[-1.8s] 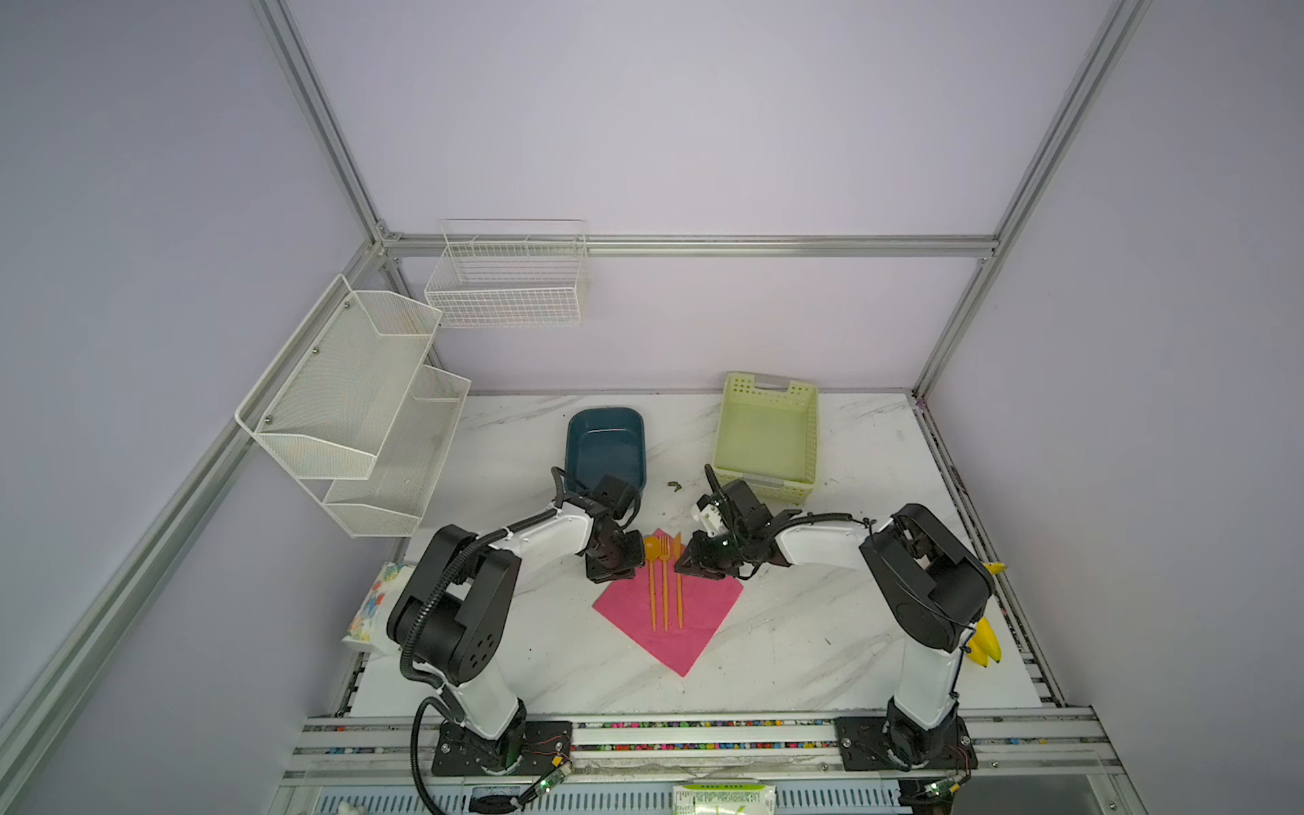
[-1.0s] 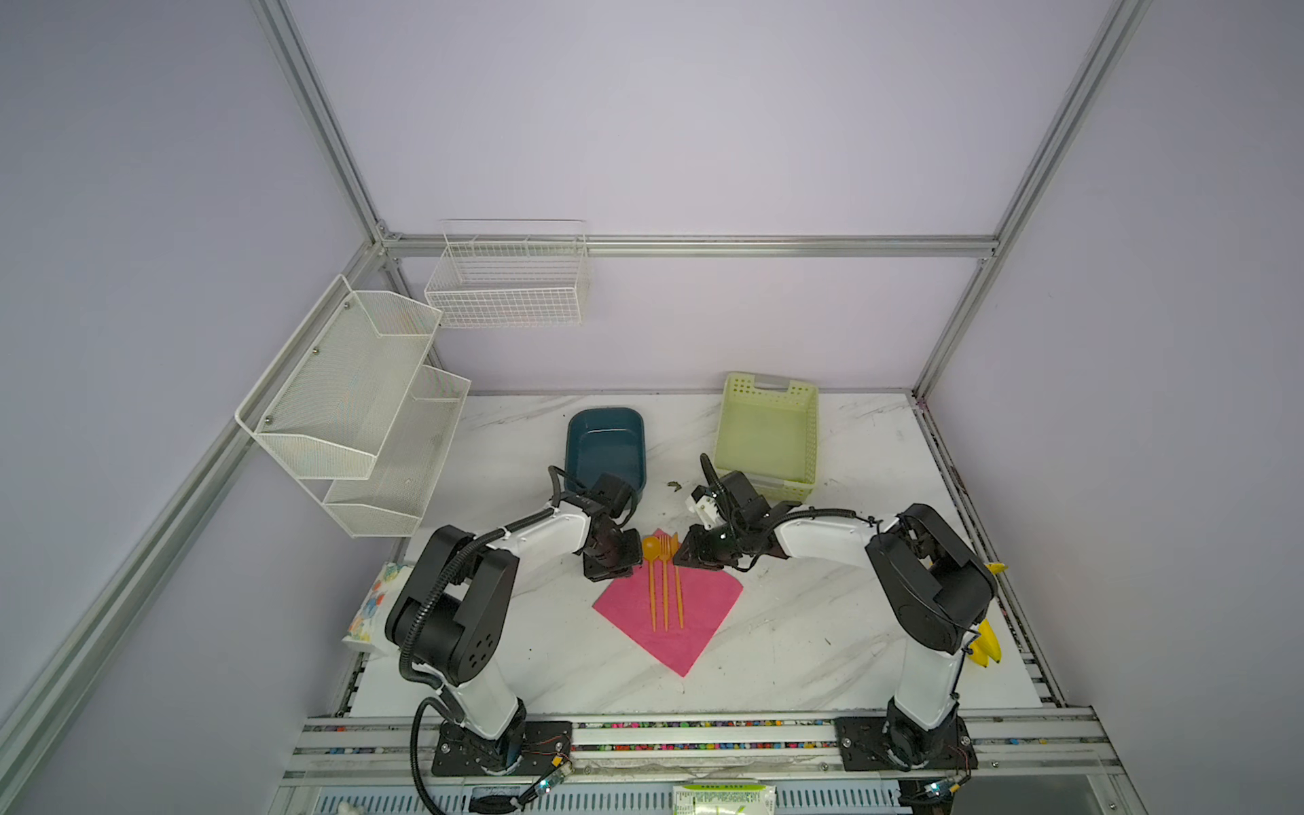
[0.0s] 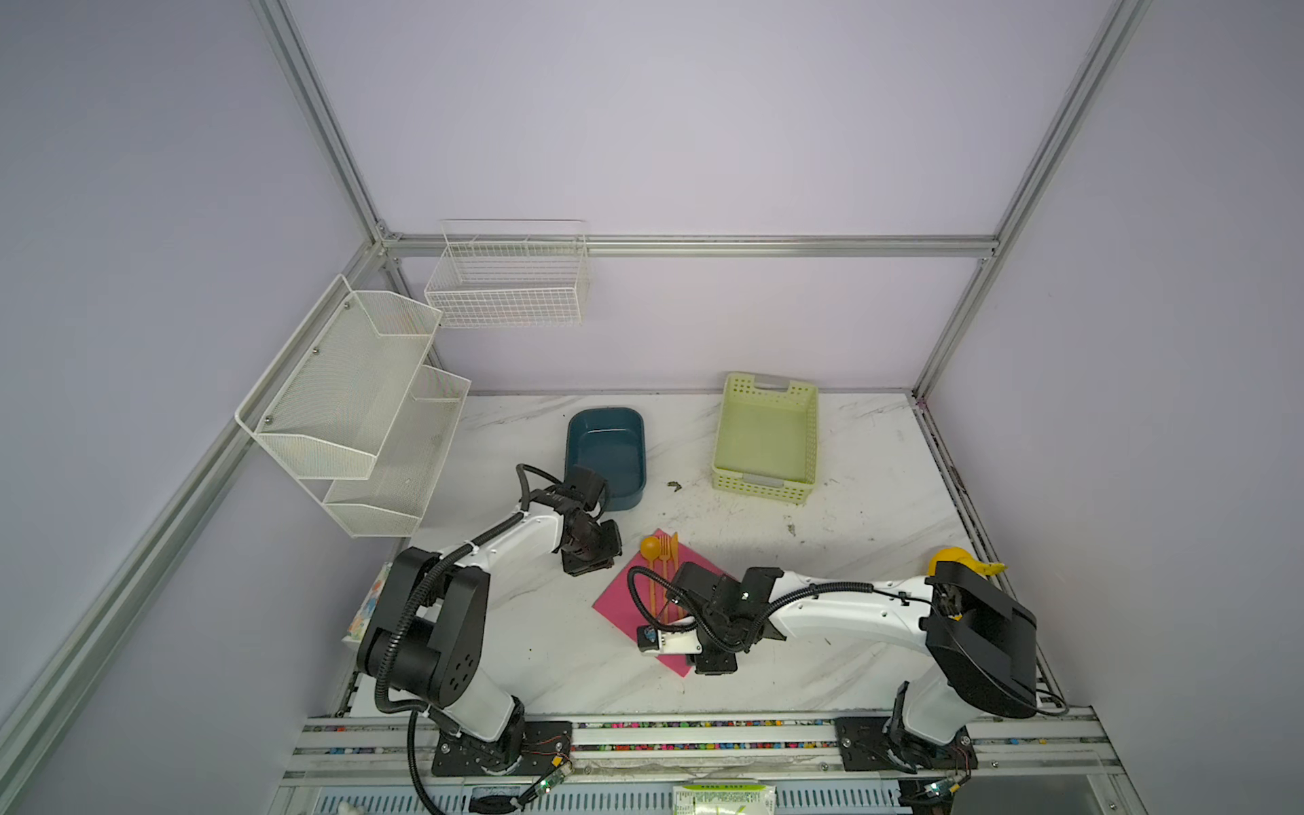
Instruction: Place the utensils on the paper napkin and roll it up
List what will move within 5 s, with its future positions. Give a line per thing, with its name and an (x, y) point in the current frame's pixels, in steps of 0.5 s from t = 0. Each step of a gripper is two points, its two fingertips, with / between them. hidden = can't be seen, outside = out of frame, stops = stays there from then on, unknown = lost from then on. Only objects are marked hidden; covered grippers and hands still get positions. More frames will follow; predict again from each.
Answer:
robot's left gripper: (613, 563)/(613, 563) (612, 564)/(612, 564) (612, 564)/(613, 564) (612, 565)/(613, 565) (615, 570)/(615, 570) (616, 581)/(617, 581) (615, 589)/(615, 589) (620, 597)/(621, 597) (628, 618)/(628, 618) (637, 626)/(637, 626) (633, 627)/(634, 627)
robot's right gripper: (690, 663)/(688, 650) (686, 680)/(683, 664) (681, 680)/(678, 664) (679, 670)/(679, 667) (672, 649)/(672, 648) (669, 614)/(669, 613) (674, 605)/(674, 604) (668, 594)/(667, 593) stops

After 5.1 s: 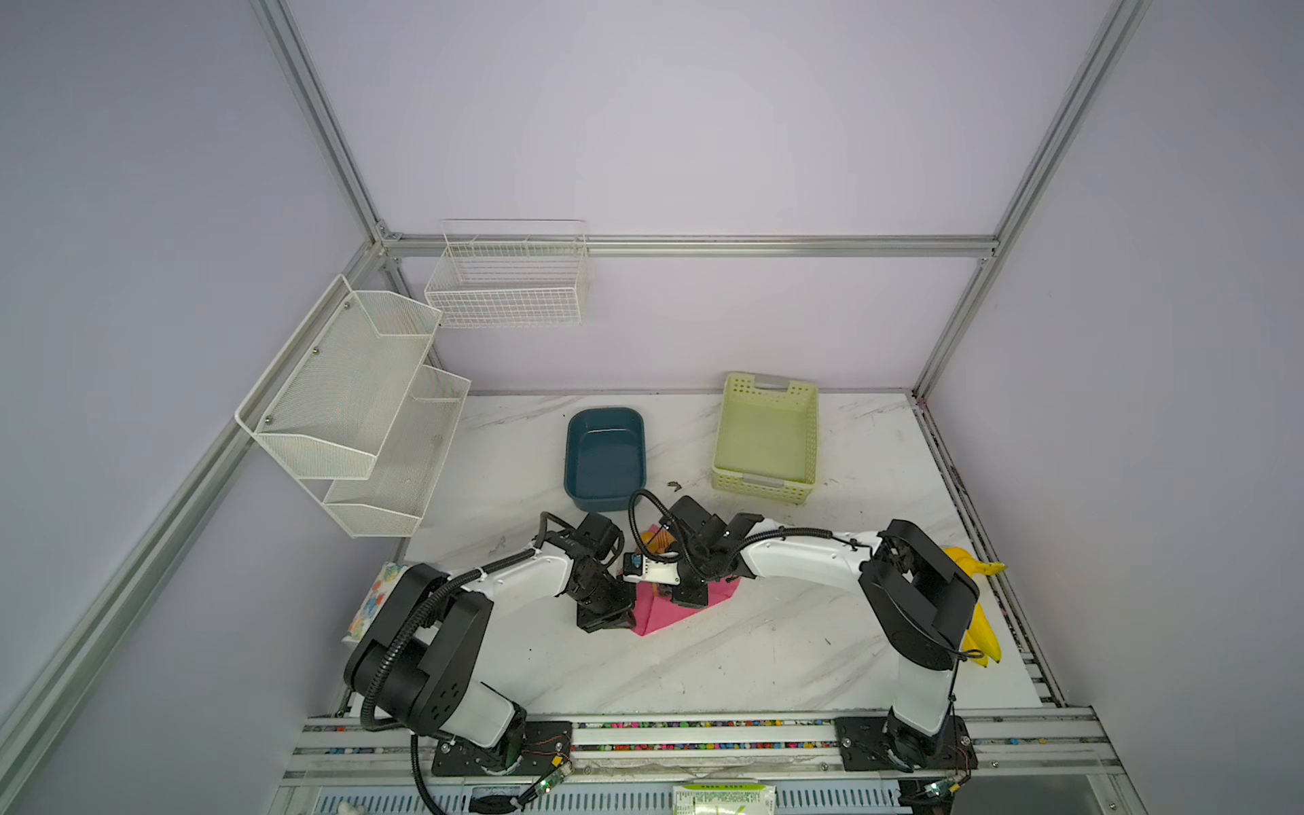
robot's left gripper: (633, 625)/(633, 625) (618, 617)/(618, 617) (624, 602)/(624, 601) (631, 617)/(631, 617) (630, 620)/(630, 620) (630, 620)/(631, 620) (631, 621)/(631, 620) (631, 621)/(631, 620) (631, 621)/(631, 620) (651, 592)/(652, 592) (662, 599)/(662, 598)
robot's right gripper: (662, 593)/(662, 592) (662, 585)/(662, 584) (661, 589)/(661, 588) (660, 590)/(660, 589) (660, 589)/(661, 587) (662, 572)/(666, 564) (670, 598)/(672, 598) (678, 609)/(679, 609) stops

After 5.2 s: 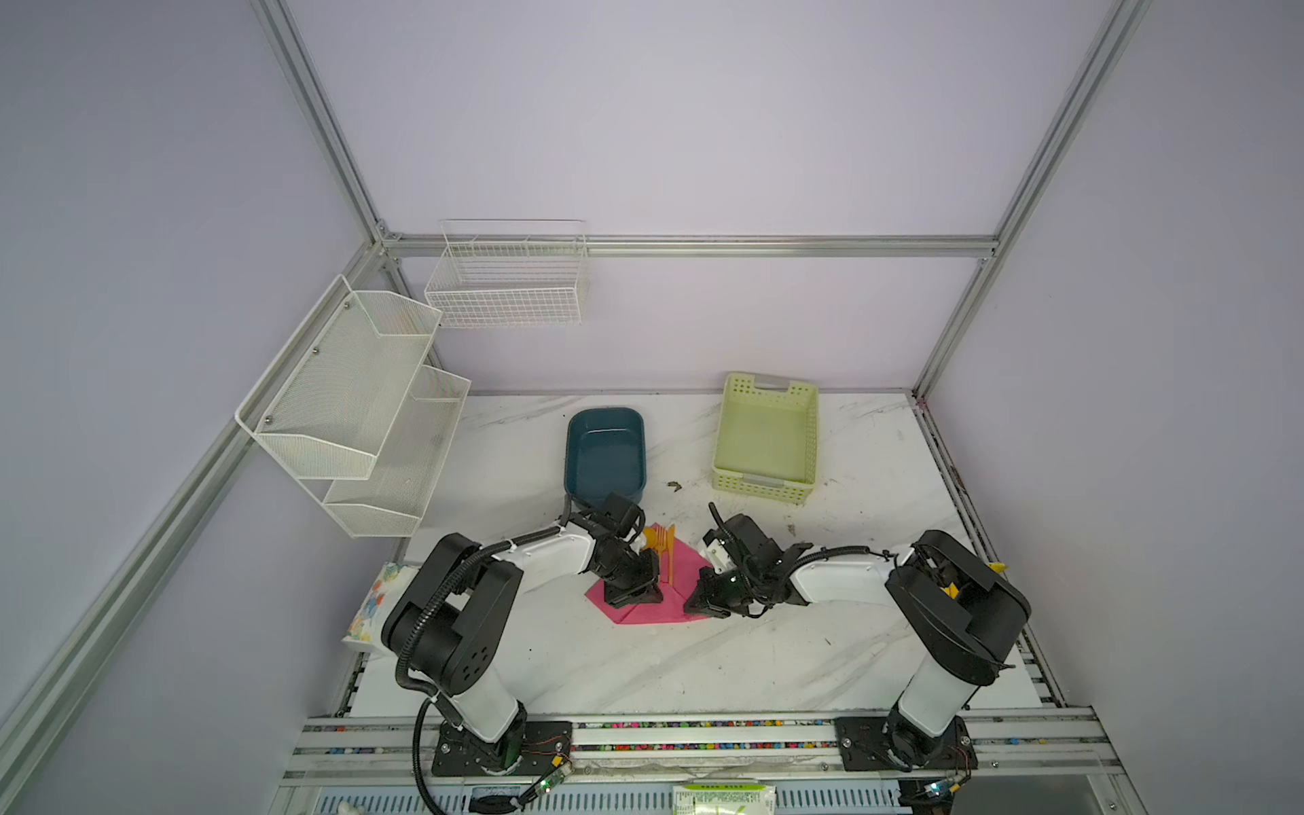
robot's right gripper: (686, 608)/(687, 609) (680, 611)/(682, 612) (679, 619)/(681, 620) (681, 616)/(683, 617) (688, 621)/(691, 621) (697, 617)/(700, 618) (702, 616)/(704, 616) (714, 574)/(727, 577) (713, 579)/(729, 583) (699, 580)/(711, 587) (707, 569)/(721, 576)

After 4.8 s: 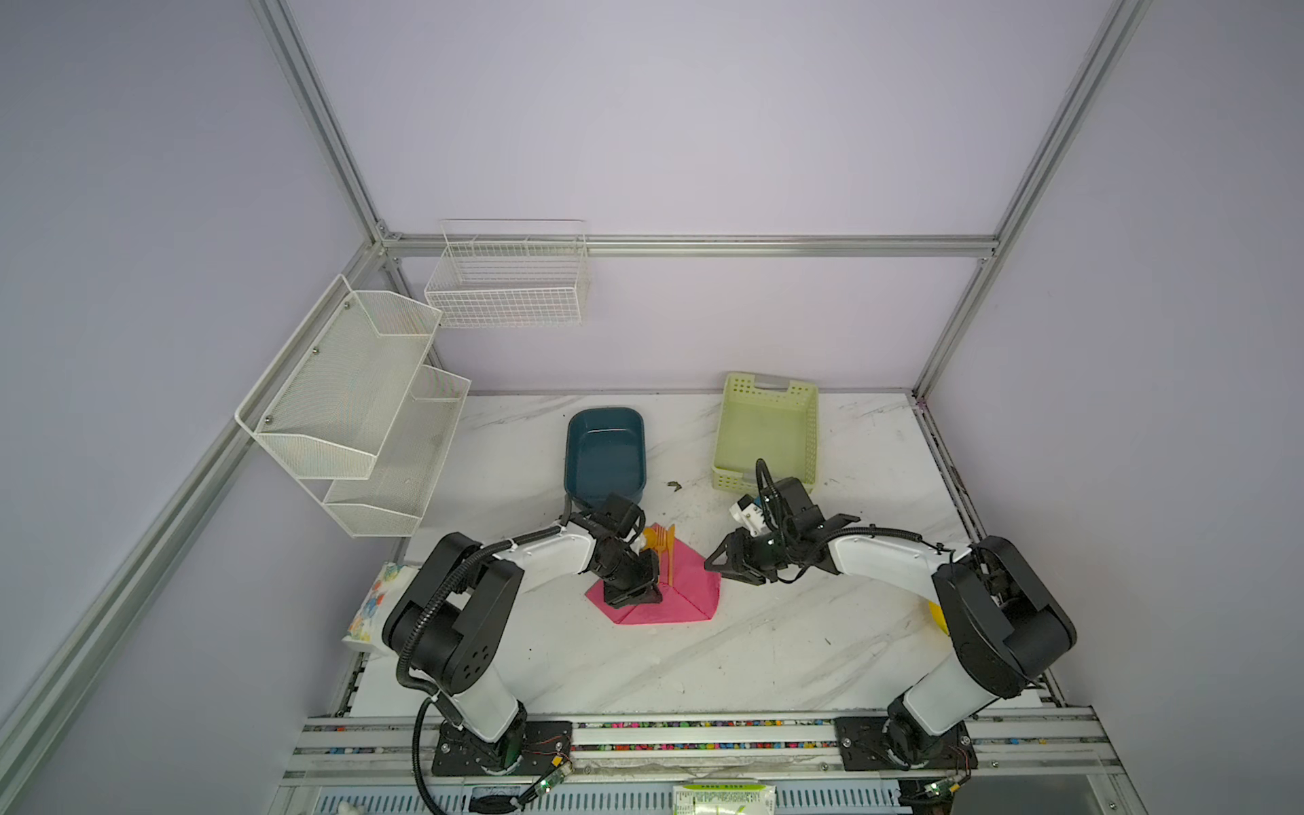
robot's right gripper: (705, 567)/(719, 574) (713, 579)/(724, 584) (714, 571)/(715, 572) (699, 565)/(700, 565) (702, 565)/(703, 565) (719, 576)/(720, 576) (711, 575)/(712, 575) (698, 572)/(699, 572) (711, 578)/(712, 577) (700, 577)/(701, 577) (676, 574)/(677, 574)

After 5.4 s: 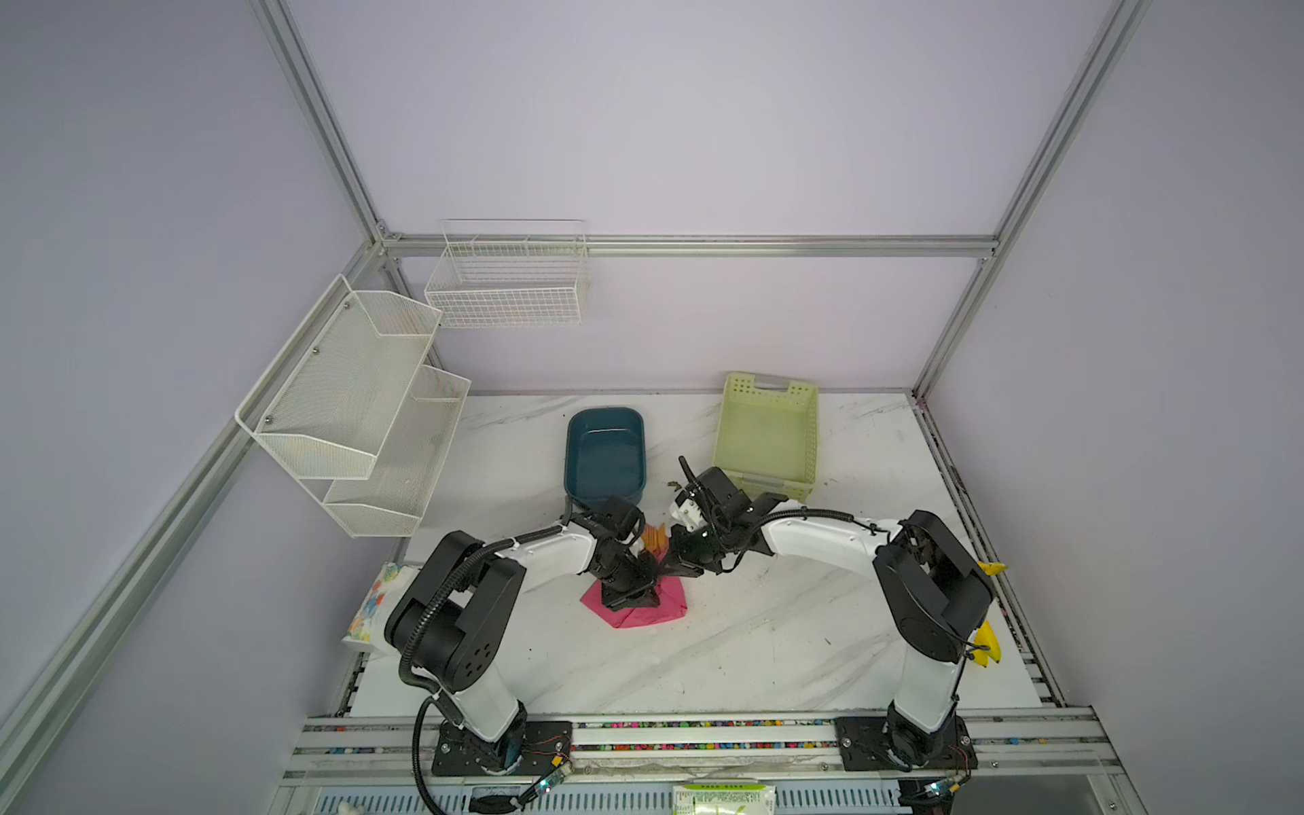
robot's left gripper: (658, 604)/(659, 604) (656, 598)/(656, 598) (645, 600)/(646, 599) (639, 611)/(639, 610) (634, 614)/(634, 614) (632, 615)/(633, 615) (632, 615)/(633, 615) (628, 614)/(628, 614) stops
robot's right gripper: (658, 572)/(659, 572) (653, 576)/(654, 577) (653, 580)/(654, 581) (653, 580)/(654, 580) (651, 577)/(652, 577) (639, 586)/(639, 586) (627, 587)/(628, 587) stops

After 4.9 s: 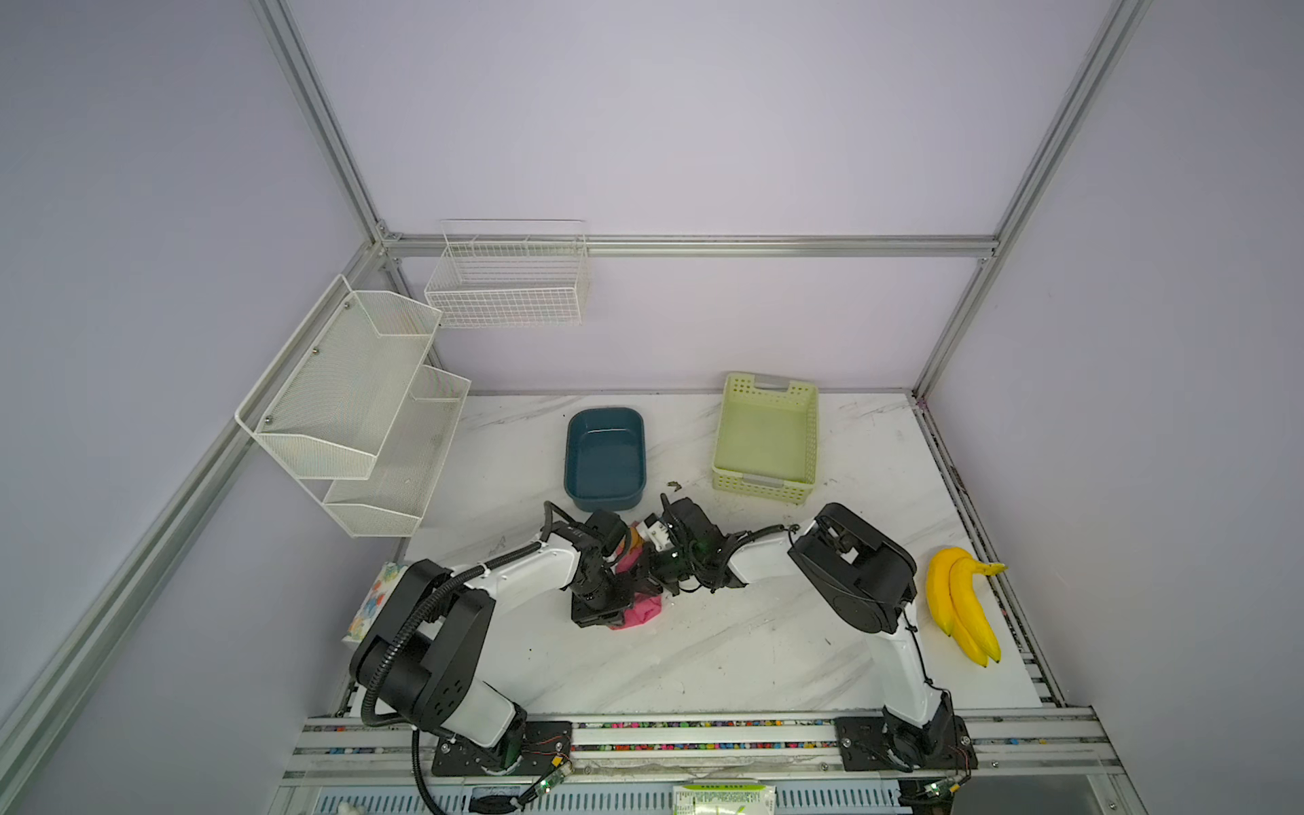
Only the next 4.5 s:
robot's left gripper: (623, 623)/(623, 623) (621, 613)/(621, 613) (609, 586)/(611, 585) (605, 581)/(611, 577) (606, 587)/(615, 582) (613, 582)/(615, 581) stops
robot's right gripper: (617, 587)/(618, 587) (611, 582)/(619, 587) (610, 581)/(618, 586) (616, 584)/(618, 585) (616, 585)/(618, 586) (617, 584)/(618, 585) (627, 582)/(629, 584) (649, 602)/(649, 602) stops

